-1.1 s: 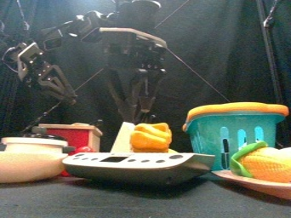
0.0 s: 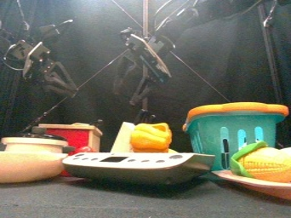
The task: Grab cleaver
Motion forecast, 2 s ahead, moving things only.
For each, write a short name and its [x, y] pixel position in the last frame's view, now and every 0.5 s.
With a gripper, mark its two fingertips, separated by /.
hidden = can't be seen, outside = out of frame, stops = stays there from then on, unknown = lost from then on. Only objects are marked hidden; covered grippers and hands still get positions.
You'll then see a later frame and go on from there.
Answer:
left gripper: [78, 90]/[73, 96] [76, 82]/[71, 89] [74, 85]/[69, 92] stops
right gripper: [115, 94]/[132, 105] [97, 101]/[113, 113] [90, 118]/[105, 127] [91, 125]/[109, 131] [90, 127]/[108, 132]

